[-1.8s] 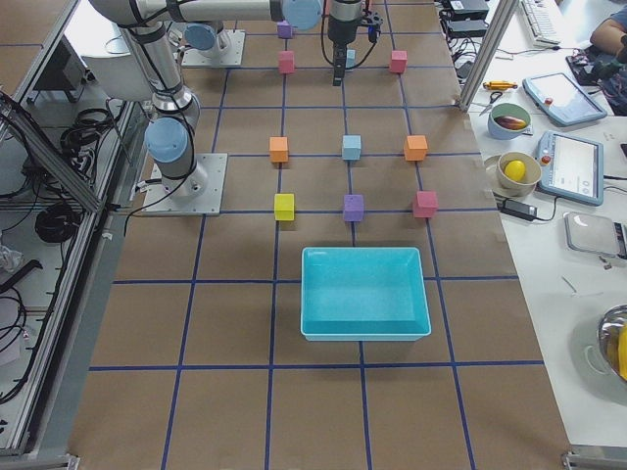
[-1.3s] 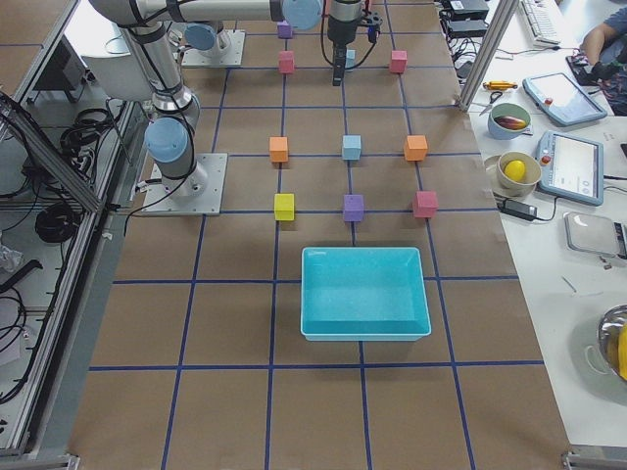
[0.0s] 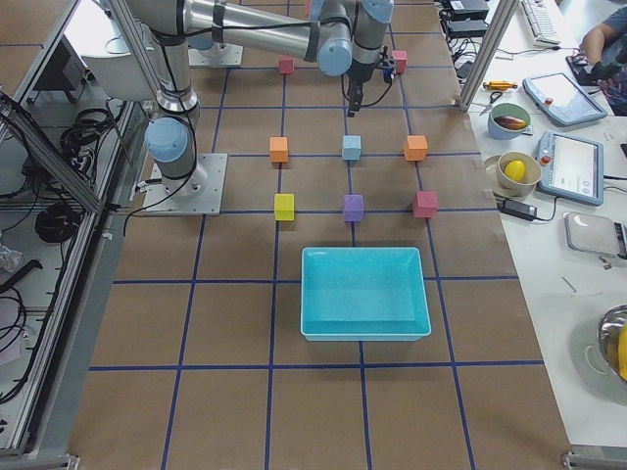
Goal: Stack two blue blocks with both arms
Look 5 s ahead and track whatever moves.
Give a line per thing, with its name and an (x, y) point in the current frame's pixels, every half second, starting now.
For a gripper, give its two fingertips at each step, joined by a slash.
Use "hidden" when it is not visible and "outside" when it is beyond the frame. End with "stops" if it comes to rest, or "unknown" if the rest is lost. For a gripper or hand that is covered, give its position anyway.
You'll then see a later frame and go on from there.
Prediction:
light blue block: (352, 148) (352, 148) (352, 148) (352, 148) (353, 146) (365, 130) (378, 114) (390, 98) (388, 100) stops
left gripper: (352, 117)/(351, 108) (359, 138)/(358, 129) (356, 149)/(355, 139) (354, 152)/(353, 142) (354, 152)/(354, 142) (366, 136)/(366, 126) (378, 120)/(377, 110) (390, 104)/(389, 94) stops
right gripper: outside outside (351, 44)/(350, 36) (350, 53)/(349, 45) (350, 62)/(349, 54) (352, 57)/(352, 49) (354, 52)/(354, 44) (357, 47)/(357, 39) (366, 44)/(365, 36) (374, 41)/(374, 33) (381, 38)/(380, 30)

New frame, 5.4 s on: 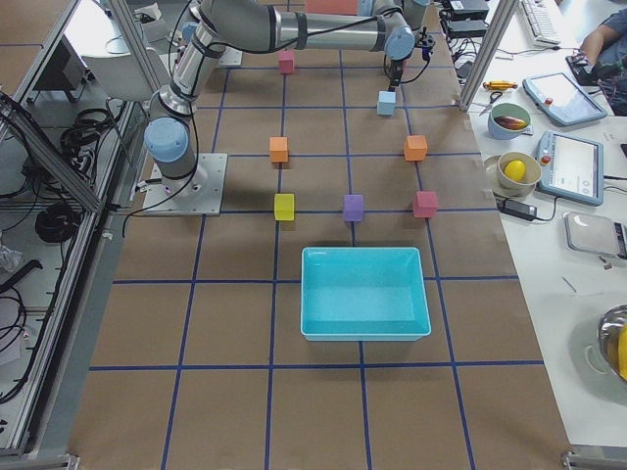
light blue block: hidden hidden (390, 72) (389, 78) (388, 84) (388, 88) stops
left gripper: (393, 90)/(392, 81) (381, 90)/(380, 81) (370, 89)/(370, 81) (365, 90)/(364, 81) (359, 90)/(359, 82) (353, 90)/(353, 83) (345, 91)/(345, 83) stops
right gripper: outside outside (393, 74)/(392, 67) (391, 80)/(390, 73) (390, 86)/(389, 78) (390, 89)/(389, 82) (391, 91)/(390, 83) (392, 88)/(392, 79) (394, 81)/(393, 72) outside outside

